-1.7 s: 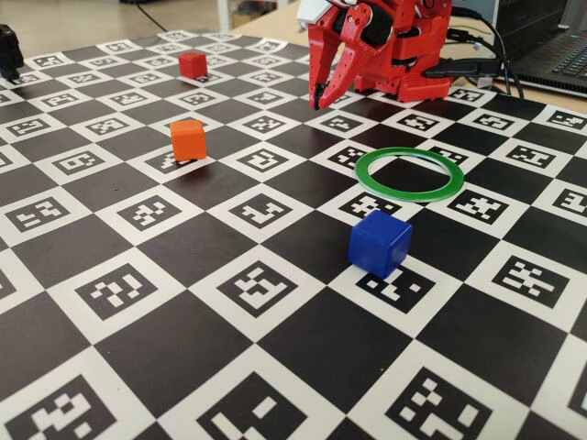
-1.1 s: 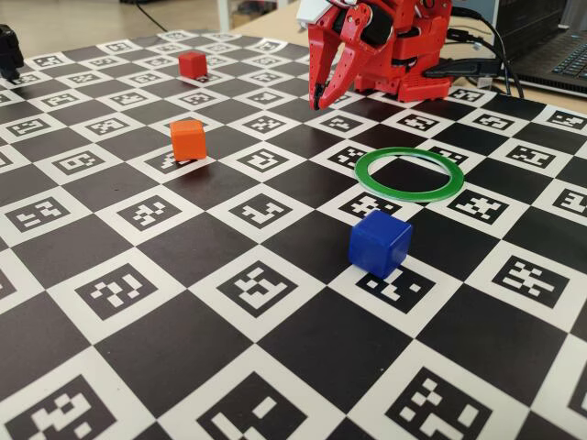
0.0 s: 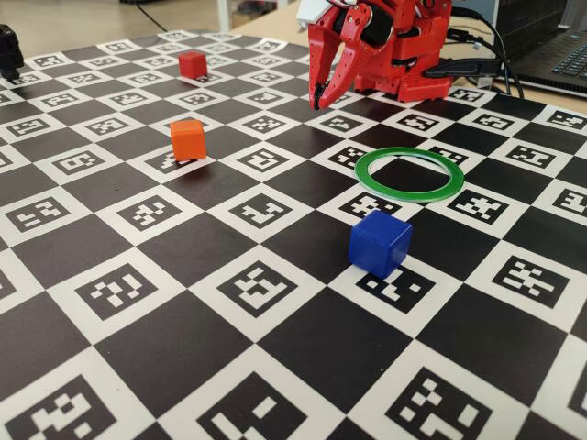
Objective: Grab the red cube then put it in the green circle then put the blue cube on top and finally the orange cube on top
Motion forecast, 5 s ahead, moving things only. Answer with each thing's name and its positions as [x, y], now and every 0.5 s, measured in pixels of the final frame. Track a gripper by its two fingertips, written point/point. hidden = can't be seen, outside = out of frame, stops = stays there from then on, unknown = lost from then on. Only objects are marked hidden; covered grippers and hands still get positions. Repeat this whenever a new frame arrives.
red robot gripper: [321, 108]/[314, 109] [320, 108]/[314, 109] [304, 62]/[300, 63] outside outside outside [172, 38]/[212, 32] [170, 52]/[209, 47] [168, 66]/[207, 61] [172, 75]/[206, 71] [186, 77]/[210, 72]

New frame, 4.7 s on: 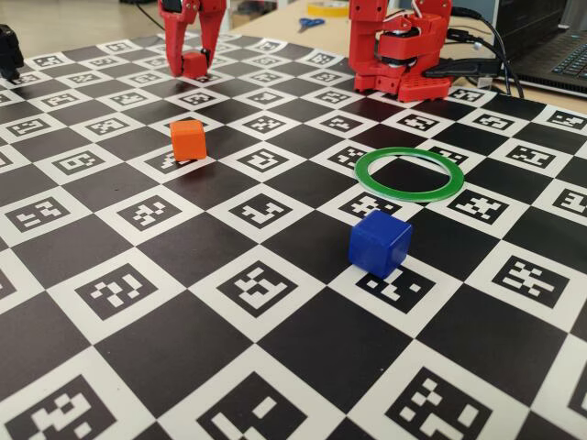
red cube: [194, 65] [201, 65] hidden hidden hidden [377, 19] [392, 65] [407, 111] [416, 142] [413, 147] [411, 153]
red robot gripper: [178, 76]/[206, 71] [192, 78]/[212, 72] outside outside outside outside outside outside [405, 163]/[425, 149] [401, 171]/[423, 154] [397, 179]/[421, 160]

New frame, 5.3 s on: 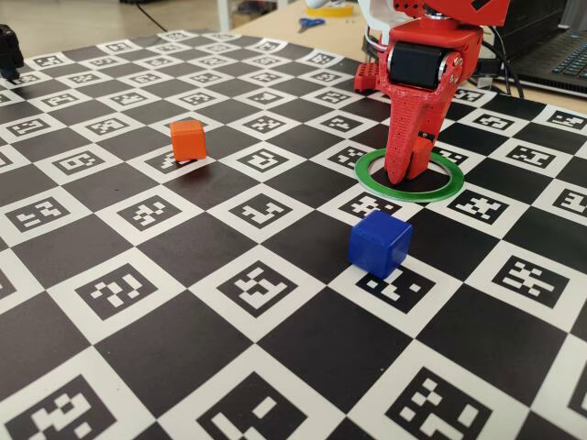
blue cube: [380, 244] [380, 244] [380, 244] [380, 244] [380, 244] [380, 244] [380, 244] [380, 244] [383, 244] [375, 181] [368, 108]
red robot gripper: [394, 183]/[420, 163] [391, 181]/[419, 159] [399, 151]/[427, 129] [409, 92]/[443, 77] [391, 125]/[427, 106] [361, 202]/[405, 175] [352, 246]/[396, 215] [354, 263]/[394, 230] [359, 262]/[394, 233] [353, 194]/[388, 170] [348, 117]/[384, 98]

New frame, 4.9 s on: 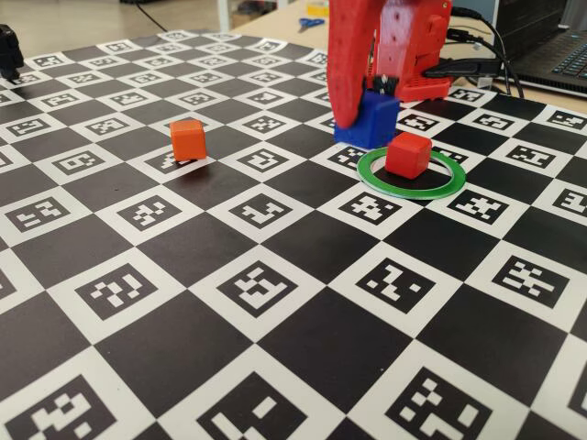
blue cube: [366, 118] [377, 69] [398, 79] [417, 102] [421, 116] [420, 119] [419, 122] stops
red robot gripper: [345, 127]/[382, 108] [359, 73]/[391, 59] [382, 85]/[410, 71] [403, 111]/[426, 95] [406, 123]/[429, 107] [398, 119]/[426, 103] [390, 116]/[422, 100] [367, 103]/[406, 90] [282, 57]/[342, 56] [208, 45]/[283, 49] [154, 83]/[230, 83]

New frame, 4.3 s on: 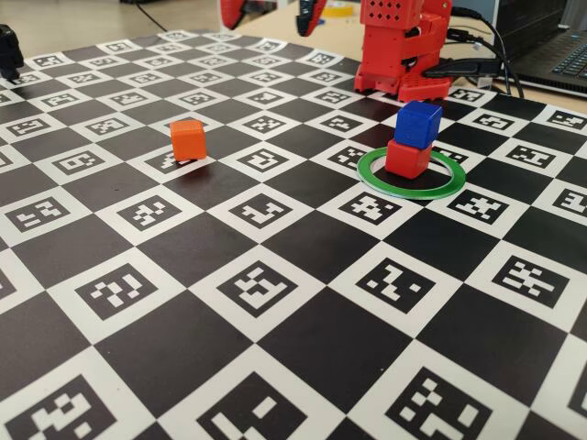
orange cube: [188, 140] [188, 140] [188, 140] [188, 140] [188, 140] [188, 140] [189, 135] [227, 86] [304, 28] [378, 24] [420, 42]
red robot gripper: [230, 29]/[304, 36] [176, 68]/[251, 69] [131, 102]/[208, 100] [130, 122]/[205, 120] [144, 138]/[213, 134] [152, 141]/[208, 137] [166, 136]/[209, 132] [204, 84]/[247, 82] [282, 23]/[321, 24] [360, 20]/[392, 18] [406, 39]/[433, 33]

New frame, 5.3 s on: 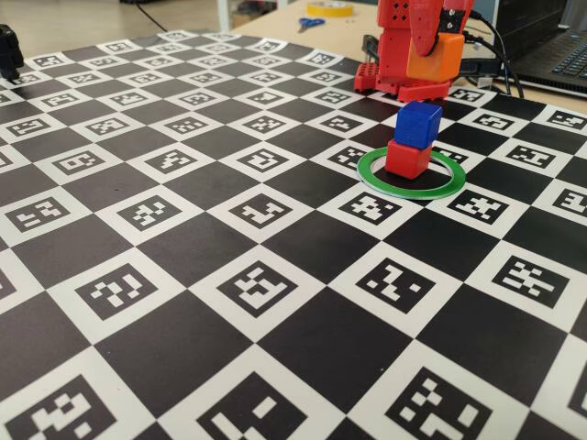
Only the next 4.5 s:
orange cube: [435, 58] [428, 79] [423, 92] stops
red robot gripper: [423, 55]/[447, 46] [416, 80]/[440, 69] [408, 98]/[435, 82] [388, 55]/[424, 51] outside [275, 32]/[272, 33] [282, 63]/[278, 65] [313, 100]/[306, 102] [333, 111]/[326, 114] [333, 111]/[326, 114]

